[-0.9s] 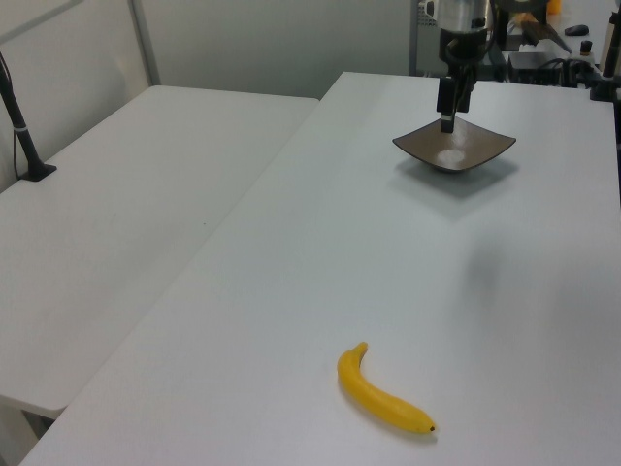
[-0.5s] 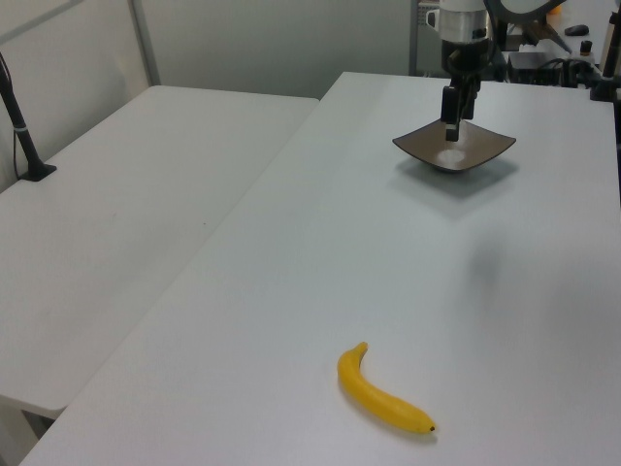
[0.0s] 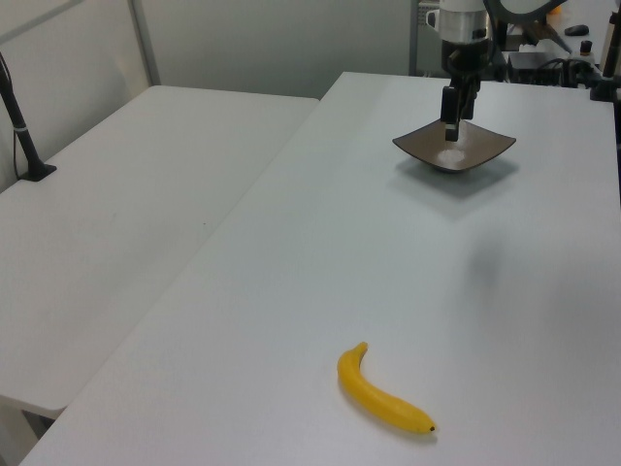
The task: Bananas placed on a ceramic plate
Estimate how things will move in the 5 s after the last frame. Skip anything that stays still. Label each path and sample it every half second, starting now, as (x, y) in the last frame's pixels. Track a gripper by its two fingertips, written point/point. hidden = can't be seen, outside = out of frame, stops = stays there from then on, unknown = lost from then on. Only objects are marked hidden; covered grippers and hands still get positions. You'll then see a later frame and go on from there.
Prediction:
yellow banana: (380, 396) (380, 396) (380, 396) (380, 396) (380, 396) (380, 396) (380, 396) (379, 396) (371, 396) (358, 350) (373, 287)
gripper: (466, 120)/(452, 140) (461, 120)/(447, 140) (440, 144)/(423, 163) (412, 200)/(389, 218) (395, 233)/(367, 249) (375, 309)/(345, 327) (386, 364)/(358, 390) (382, 399)/(358, 422) (366, 407)/(356, 416) (347, 371)/(337, 379) (377, 310)/(371, 320)

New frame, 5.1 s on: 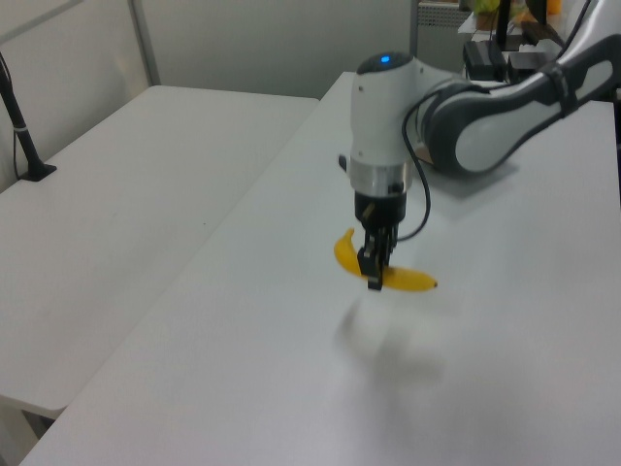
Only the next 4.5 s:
yellow banana: (379, 270) (397, 177) (416, 130) (455, 109) (460, 145) stops
gripper: (380, 284)/(375, 293) (397, 185)/(392, 194) (415, 139)/(410, 146) (456, 116)/(452, 122) (471, 111)/(463, 125) (468, 108)/(454, 124) (448, 119)/(430, 134) (432, 117)/(413, 130) (448, 121)/(435, 140) (458, 120)/(447, 140)

